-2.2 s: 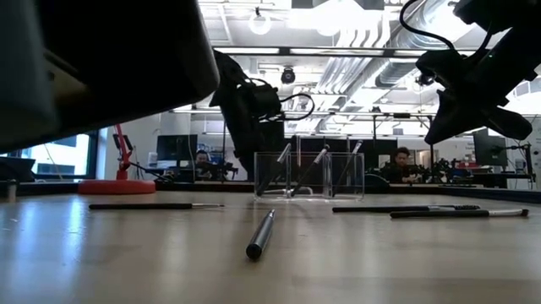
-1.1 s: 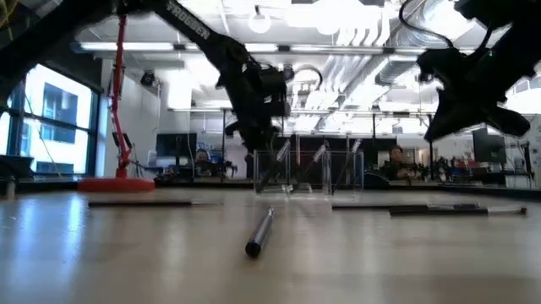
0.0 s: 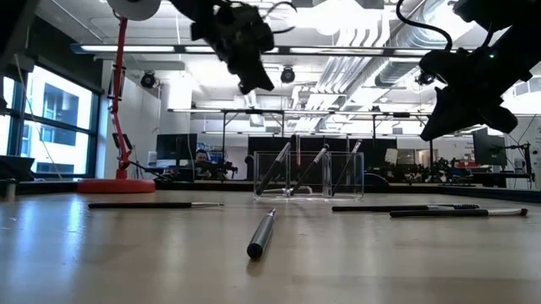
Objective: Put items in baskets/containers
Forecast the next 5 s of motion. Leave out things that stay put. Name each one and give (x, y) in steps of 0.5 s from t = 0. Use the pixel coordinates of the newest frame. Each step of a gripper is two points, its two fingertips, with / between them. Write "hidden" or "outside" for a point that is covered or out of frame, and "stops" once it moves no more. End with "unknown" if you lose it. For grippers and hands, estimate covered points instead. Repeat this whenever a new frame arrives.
clear three-compartment organizer: (309, 176) (309, 176) (309, 176) (309, 176) (309, 176) (309, 176) (309, 175) (309, 175) (302, 157) (299, 156) (299, 162)
thick black makeup brush: (276, 165) (276, 165) (276, 165) (276, 165) (276, 165) (276, 165) (276, 165) (276, 165) (272, 141) (274, 140) (278, 149)
medium black makeup brush: (309, 170) (309, 170) (309, 170) (309, 170) (309, 170) (309, 170) (309, 170) (309, 170) (307, 147) (303, 148) (300, 157)
slim black makeup brush: (347, 167) (347, 167) (347, 167) (347, 167) (347, 167) (347, 167) (347, 167) (347, 167) (339, 151) (332, 151) (328, 158)
robot's left gripper: (274, 88)/(274, 88) (265, 96)/(265, 96) (239, 84)/(239, 84) (200, 83)/(200, 83) (192, 95)/(192, 95) (192, 96)/(192, 96) (190, 98)/(190, 98) (191, 98)/(191, 98) (191, 98)/(191, 98) (191, 98)/(191, 98) (188, 103)/(188, 103)
robot's right gripper: (423, 138)/(423, 138) (403, 125)/(403, 125) (357, 125)/(357, 125) (305, 106)/(305, 106) (308, 128)/(309, 129) (308, 145)/(307, 146) (305, 160)/(304, 161) (300, 159)/(300, 159) (298, 141)/(298, 141) (294, 121)/(294, 121) (296, 145)/(296, 145)

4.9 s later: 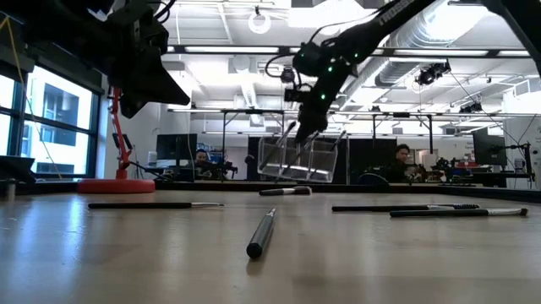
clear three-compartment organizer: (298, 160) (299, 173) (299, 175) stops
thick black makeup brush: (277, 145) (279, 163) (274, 158) stops
medium black makeup brush: (299, 154) (305, 169) (309, 163) (307, 164) (304, 165) stops
slim black makeup brush: (327, 155) (334, 166) (342, 161) (338, 163) (333, 165) (329, 167) stops
large fluffy powder brush: (286, 192) (279, 193) (251, 197) stops
robot's left gripper: (189, 100)/(189, 100) (187, 104)/(187, 104) (187, 104)/(187, 104) (187, 104)/(187, 104) (187, 104)/(187, 104) (186, 105)/(186, 105) (186, 105)/(186, 105) (187, 105)/(187, 105) (189, 110)/(192, 102) (219, 136)/(224, 131) (257, 164)/(264, 160)
robot's right gripper: (296, 141)/(296, 141) (296, 156)/(296, 156) (292, 162)/(292, 162) (283, 141)/(283, 141) (290, 160)/(290, 160) (289, 159)/(289, 160) (291, 153)/(290, 153) (310, 110)/(312, 113) (377, 97)/(377, 98) (411, 129)/(411, 129) (414, 127)/(414, 127)

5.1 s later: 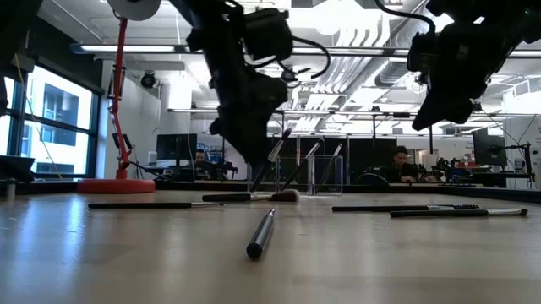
large fluffy powder brush: (251, 198) (252, 198) (242, 196) (242, 196) (242, 196) (242, 196) (242, 196) (242, 196) (243, 196) (251, 155) (262, 86)
robot's left gripper: (258, 166)/(266, 164) (254, 197)/(262, 197) (258, 196)/(266, 194) (243, 169)/(245, 170) (213, 172)/(212, 171) (230, 177)/(230, 178) (230, 185)/(230, 186) (233, 185)/(232, 185) (226, 207)/(226, 207) (234, 176)/(235, 174) (262, 82)/(263, 80)
robot's right gripper: (414, 127)/(414, 127) (421, 124)/(421, 124) (422, 122)/(422, 123) (413, 118)/(413, 118) (402, 117)/(402, 117) (388, 110)/(388, 110) (387, 109)/(388, 110) (388, 109)/(388, 109) (389, 109)/(389, 109) (391, 108)/(391, 108) (398, 118)/(398, 118)

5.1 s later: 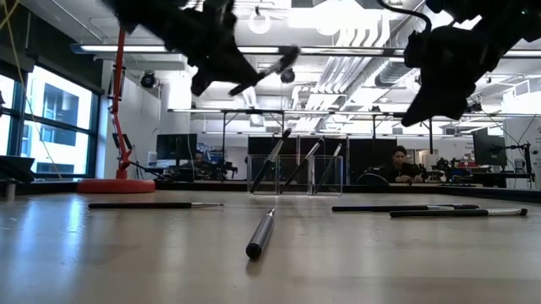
large fluffy powder brush: (265, 72) (235, 52) (260, 78) (276, 110) (271, 133) (273, 142) (274, 150) (276, 159) stops
robot's left gripper: (258, 81)/(259, 78) (224, 75)/(226, 73) (261, 88)/(262, 86) (281, 125)/(281, 124) (272, 141)/(273, 140) (268, 147)/(272, 144) (270, 130)/(273, 127) (268, 83)/(271, 78) (254, 98)/(259, 94) (206, 119)/(213, 113) (164, 142)/(171, 137)

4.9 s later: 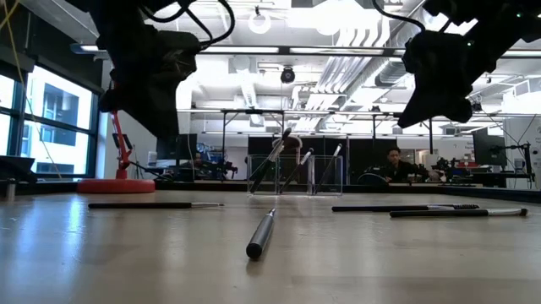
black spoolie brush: (406, 209) (406, 209) (406, 209) (406, 209) (406, 209) (406, 209) (406, 209) (402, 208) (395, 207) (374, 206) (344, 207)
robot's left gripper: (169, 140)/(176, 135) (151, 164)/(154, 161) (193, 152)/(193, 146) (221, 146)/(219, 139) (317, 116)/(319, 108) (400, 116)/(404, 107) (404, 154)/(419, 149) (401, 199)/(415, 198) (388, 209)/(401, 210) (358, 227)/(359, 227) (305, 240)/(305, 240)
robot's right gripper: (400, 124)/(400, 124) (391, 108)/(391, 108) (489, 135)/(489, 135) outside (538, 160)/(538, 160) (539, 159)/(539, 159) (533, 158)/(533, 158) (525, 157)/(525, 157) (522, 156)/(522, 156) (510, 151)/(510, 151) (467, 137)/(467, 137)

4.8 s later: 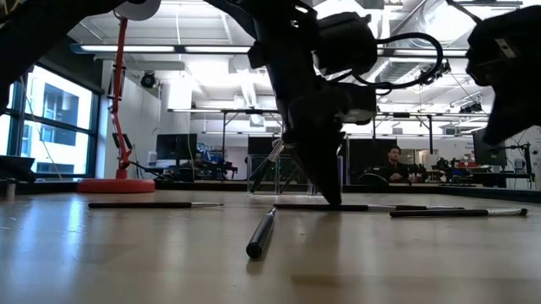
black spoolie brush: (350, 207) (335, 208) (318, 208) (310, 208) (315, 209) (315, 209) (318, 209) (321, 209) (325, 209) (336, 204) (328, 183)
robot's left gripper: (315, 238)/(316, 238) (300, 240)/(300, 240) (269, 235)/(269, 235) (286, 231)/(286, 231) (288, 230)/(288, 230) (288, 230)/(288, 230) (294, 227)/(294, 227) (296, 226)/(296, 226) (297, 226)/(297, 226) (301, 217)/(306, 215) (311, 190)/(315, 188)
robot's right gripper: (490, 143)/(490, 143) (464, 158)/(464, 158) (453, 149)/(453, 149) (392, 143)/(392, 143) (380, 165)/(376, 165) (378, 192)/(371, 191) (377, 199)/(370, 197) (387, 215)/(377, 212) (387, 223)/(386, 223) (394, 206)/(394, 206) (388, 176)/(388, 176)

